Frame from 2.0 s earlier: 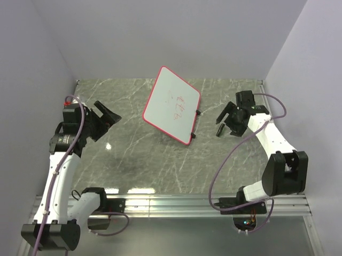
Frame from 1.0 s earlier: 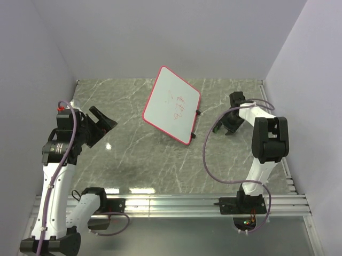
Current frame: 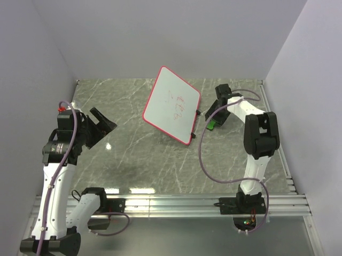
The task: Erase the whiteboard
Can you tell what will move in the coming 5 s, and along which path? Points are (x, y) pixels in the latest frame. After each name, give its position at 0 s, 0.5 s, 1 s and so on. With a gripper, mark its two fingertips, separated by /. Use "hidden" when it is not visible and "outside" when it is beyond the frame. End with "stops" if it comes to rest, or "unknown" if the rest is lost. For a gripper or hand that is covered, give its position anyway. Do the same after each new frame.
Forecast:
green and black eraser: (212, 124) (212, 124) (211, 123) (209, 121) (208, 119) (196, 112) (170, 92) (168, 99) (173, 104) (167, 88) (176, 101)
left gripper: (117, 126)/(104, 137) (117, 127)/(104, 138) (118, 126)/(105, 137) (129, 113)/(114, 124) (146, 94)/(133, 102) (160, 92)/(149, 97) (164, 94)/(160, 95) stops
right gripper: (206, 119)/(217, 126) (208, 119)/(216, 125) (208, 119)/(214, 122) (207, 118)/(213, 120) (206, 115)/(211, 117) (195, 107)/(199, 112) (170, 88)/(173, 92) (167, 95)/(170, 99) (173, 100)/(176, 103) (166, 85)/(170, 88) (176, 97)/(179, 101)

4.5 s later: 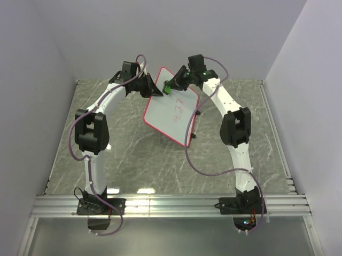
red-framed whiteboard: (172, 107) (172, 108) (170, 109) (169, 112) (171, 113) (171, 113) stops
green and black eraser: (167, 88) (176, 102) (170, 118) (167, 125) (183, 100) (179, 109) (170, 127) (185, 108) (184, 115) (181, 122) (180, 122)
left gripper: (163, 95)/(159, 97) (164, 96)/(160, 97) (163, 97)/(159, 98) (164, 100)/(160, 100) (164, 100)/(160, 101) stops
right gripper: (166, 84)/(170, 88) (176, 97)/(179, 102) (169, 114)/(173, 118) (166, 121)/(171, 125) (183, 96)/(186, 100) (179, 105)/(183, 108) (169, 123)/(173, 126) (185, 104)/(189, 108) (184, 111)/(188, 115) (181, 117)/(185, 121) (179, 118)/(183, 122)

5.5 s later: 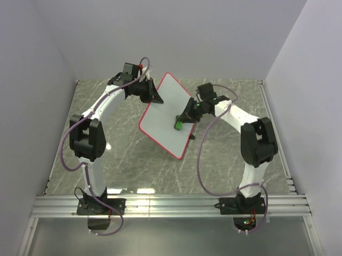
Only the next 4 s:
green and black eraser: (178, 123) (173, 120) (172, 112) (180, 110) (186, 125) (205, 135) (212, 138) stops
left gripper: (164, 103)/(160, 103) (164, 103)/(160, 103) (164, 103)/(160, 103) (164, 103)/(160, 103) (164, 103)/(161, 103) (165, 102)/(160, 103) (164, 102)/(153, 103) (137, 87)/(125, 92) (117, 107)/(106, 113)
right gripper: (178, 119)/(182, 122) (172, 115)/(176, 119) (171, 108)/(175, 112) (179, 106)/(183, 110) (185, 121)/(190, 124) (200, 131)/(211, 139) (204, 131)/(218, 139) (206, 109)/(220, 116) (216, 84)/(234, 100)

